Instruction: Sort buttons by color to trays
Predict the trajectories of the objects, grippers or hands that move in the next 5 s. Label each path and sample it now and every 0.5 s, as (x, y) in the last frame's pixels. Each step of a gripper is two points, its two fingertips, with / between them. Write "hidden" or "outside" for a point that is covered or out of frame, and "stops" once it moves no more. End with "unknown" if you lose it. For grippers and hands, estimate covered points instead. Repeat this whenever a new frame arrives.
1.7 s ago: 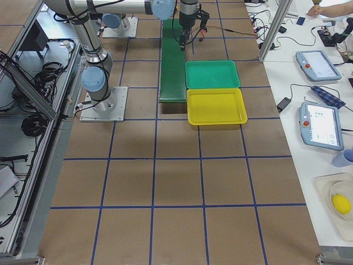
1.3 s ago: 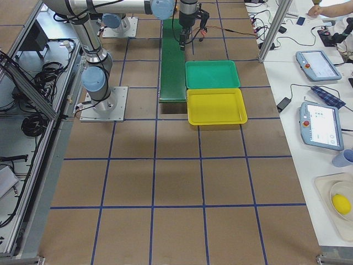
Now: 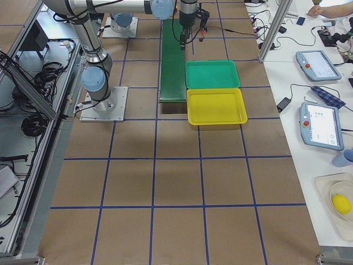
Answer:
robot's left gripper: outside (192, 10)/(186, 14) (190, 15)/(183, 19) (189, 15)/(185, 18) (187, 11)/(182, 12) (183, 14)/(176, 15) (179, 22)/(173, 22) (179, 25)/(168, 26) (184, 14)/(173, 16) (183, 3)/(175, 7) (183, 5)/(179, 9)

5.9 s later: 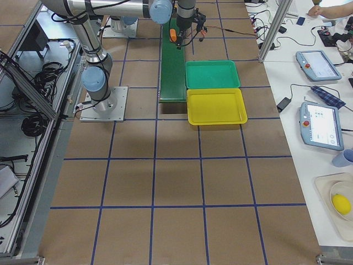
plain orange cylinder: (173, 35) (173, 37) (173, 39) (173, 41) (173, 42) (173, 44) (173, 46) (173, 47) (173, 49) (173, 51) (173, 52)
orange cylinder with white print: hidden hidden hidden hidden hidden (175, 27) (175, 29) (174, 31) (174, 33) (174, 34) (174, 36)
robot's left gripper: (186, 10)/(185, 15) (188, 11)/(187, 14) (192, 9)/(190, 12) (191, 10)/(188, 12) (187, 19)/(182, 21) (182, 28)/(175, 28) (177, 32)/(170, 31) (182, 26)/(170, 27) (186, 14)/(175, 16) (183, 7)/(173, 8) (181, 5)/(172, 8)

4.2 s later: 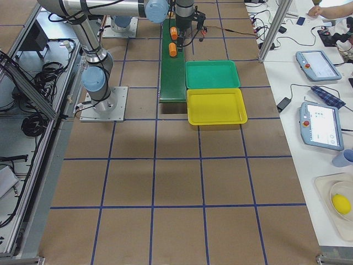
plain orange cylinder: (173, 50) (173, 51) (173, 53) (173, 55) (173, 57) (173, 59) (173, 61) (173, 63) (173, 65) (173, 67) (173, 69)
orange cylinder with white print: (174, 33) (174, 35) (174, 36) (174, 38) (174, 40) (174, 41) (174, 43) (174, 45) (174, 47) (174, 49) (174, 51)
robot's left gripper: (185, 11)/(175, 12) (182, 5)/(172, 7) (180, 7)/(171, 9) (179, 9)/(170, 11) (179, 11)/(169, 12) (179, 11)/(170, 13) (179, 11)/(170, 13) (177, 13)/(173, 14) (177, 11)/(174, 12) (181, 11)/(178, 12) (181, 20)/(177, 20)

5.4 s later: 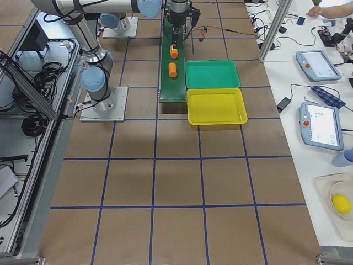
plain orange cylinder: (173, 70) (173, 72) (173, 75) (173, 77) (173, 79) (173, 81) (173, 83) (173, 86) (173, 88) (173, 90) (173, 93)
orange cylinder with white print: (174, 52) (174, 54) (174, 56) (174, 58) (174, 60) (174, 61) (174, 63) (174, 65) (174, 67) (174, 69) (174, 72)
robot's left gripper: (178, 28)/(174, 28) (176, 31)/(170, 31) (179, 22)/(170, 25) (179, 10)/(171, 12) (175, 7)/(167, 9) (173, 12)/(164, 14) (171, 15)/(166, 16) (173, 13)/(170, 14) (182, 11)/(178, 12) (181, 23)/(177, 23) (177, 30)/(172, 31)
robot's right gripper: (178, 37)/(175, 48) (178, 38)/(175, 48) (178, 38)/(175, 49) (178, 38)/(175, 48) (177, 38)/(174, 49) (176, 38)/(173, 49) (176, 38)/(173, 49) (178, 38)/(175, 49) (176, 39)/(173, 50) (172, 42)/(169, 53) (172, 44)/(169, 55)

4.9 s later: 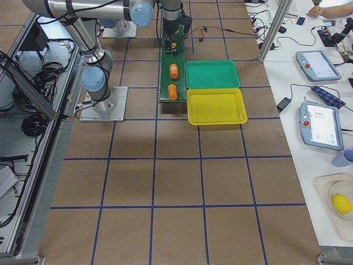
plain orange cylinder: (173, 92) (173, 95) (174, 106) (176, 119) (174, 128) (169, 133) (166, 136) stops
orange cylinder with white print: (174, 71) (174, 74) (174, 76) (174, 77) (174, 80) (174, 82) (174, 84) (174, 86) (174, 89) (174, 91) (174, 93)
yellow push button with black body: (174, 49) (174, 51) (174, 53) (174, 54) (174, 56) (174, 58) (174, 61) (174, 63) (175, 66) (181, 67) (187, 69)
robot's left gripper: (177, 30)/(173, 30) (179, 28)/(170, 29) (183, 14)/(174, 17) (178, 5)/(169, 7) (174, 3)/(166, 5) (174, 7)/(165, 8) (176, 7)/(168, 9) (177, 8)/(171, 10) (183, 6)/(177, 6) (186, 12)/(180, 12) (182, 25)/(175, 26)
robot's right gripper: (172, 44)/(169, 54) (173, 45)/(169, 56) (174, 45)/(168, 56) (178, 47)/(166, 55) (181, 53)/(166, 56) (182, 55)/(167, 57) (183, 60)/(169, 62) (183, 64)/(169, 66) (182, 66)/(169, 67) (176, 70)/(168, 70) (182, 69)/(177, 70)

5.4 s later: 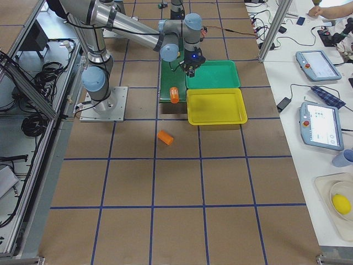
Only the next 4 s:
orange cylinder with white print: (174, 95) (176, 106) (177, 117) (178, 124) stops
yellow push button with black body: (191, 71) (194, 84) (197, 97) (199, 105) stops
yellow push button with black body: hidden hidden hidden hidden (175, 60) (176, 61) (176, 63) (176, 65) (176, 68)
robot's left gripper: (178, 34)/(172, 35) (180, 28)/(171, 30) (180, 13)/(170, 15) (173, 3)/(165, 6) outside/(163, 4) (163, 4)/(162, 9) (163, 7)/(162, 10) (162, 8)/(162, 10) (162, 4)/(161, 9)
robot's right gripper: (192, 74)/(187, 75) (199, 91)/(194, 93) (204, 93)/(195, 96) (207, 89)/(193, 93) (203, 75)/(189, 81) (187, 61)/(171, 65) (182, 62)/(167, 64) (185, 64)/(171, 66) (185, 65)/(172, 67)

